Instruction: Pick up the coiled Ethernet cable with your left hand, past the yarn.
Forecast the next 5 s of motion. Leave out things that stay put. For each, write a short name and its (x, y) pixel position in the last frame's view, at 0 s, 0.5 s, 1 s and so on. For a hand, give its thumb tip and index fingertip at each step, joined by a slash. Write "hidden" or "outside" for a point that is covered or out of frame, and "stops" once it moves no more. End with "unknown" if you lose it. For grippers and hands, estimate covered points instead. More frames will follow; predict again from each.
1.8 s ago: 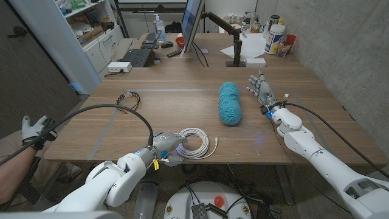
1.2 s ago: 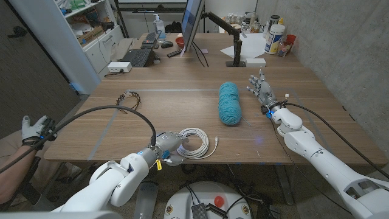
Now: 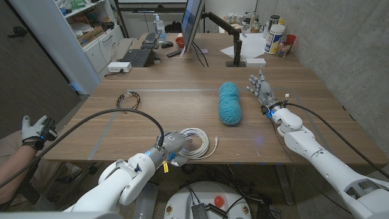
left robot hand: (187, 159)/(192, 141) (186, 159)/(192, 141) (185, 160)/(191, 143) (184, 161)/(191, 144) (185, 161)/(192, 144) (185, 161)/(194, 144) (186, 160)/(195, 144) (188, 160)/(197, 144) (189, 159)/(199, 146) stops

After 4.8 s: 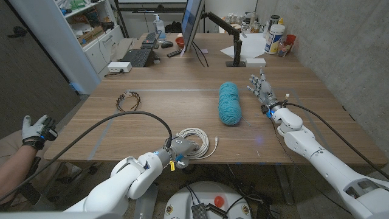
coiled white Ethernet cable: (193, 144) (196, 144) (194, 145) (193, 144) (192, 144) (189, 143) (186, 140) (184, 137) (184, 135) (184, 134) (185, 132)
left robot hand: (188, 159)/(199, 147) (188, 158)/(199, 148) (187, 158)/(198, 149) (186, 157)/(196, 150) (185, 156)/(196, 149) (184, 155)/(193, 148) (181, 152)/(188, 146) (179, 148)/(186, 143) (179, 146)/(186, 141) (180, 145)/(187, 139) (180, 143)/(188, 137)

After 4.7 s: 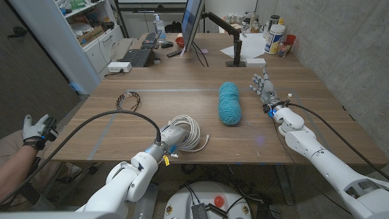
coiled white Ethernet cable: (184, 133) (185, 131) (186, 128) (186, 125) (187, 123) (188, 121) (191, 124) (192, 122) (192, 120) stops
left robot hand: (180, 144)/(187, 139) (181, 142)/(188, 136) (182, 139)/(189, 133) (182, 136)/(189, 131) (182, 134)/(190, 129) (183, 132)/(190, 127) (184, 131)/(192, 125) (184, 130)/(193, 122) (184, 128)/(193, 120) stops

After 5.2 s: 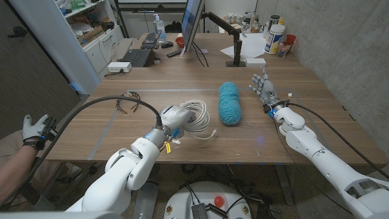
coiled white Ethernet cable: (193, 117) (194, 116) (194, 114) (194, 112) (194, 111) (195, 109) (196, 106) (196, 104) (196, 102) (196, 99) (195, 97)
left robot hand: (185, 125)/(194, 118) (185, 123)/(194, 116) (185, 122)/(194, 115) (185, 121)/(194, 113) (185, 119)/(194, 111) (186, 117)/(194, 109) (186, 115)/(195, 107) (186, 113)/(195, 105) (186, 110)/(195, 103) (185, 108)/(195, 100) (184, 107)/(193, 98)

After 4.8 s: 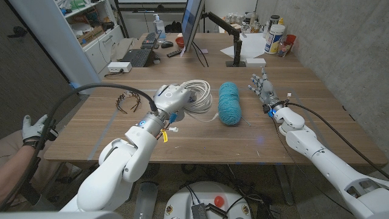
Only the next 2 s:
coiled white Ethernet cable: (196, 97) (195, 96) (194, 94) (193, 91) (191, 88)
left robot hand: (184, 107)/(194, 99) (183, 106)/(193, 97) (183, 104)/(192, 95) (181, 102)/(190, 92) (180, 99)/(188, 89)

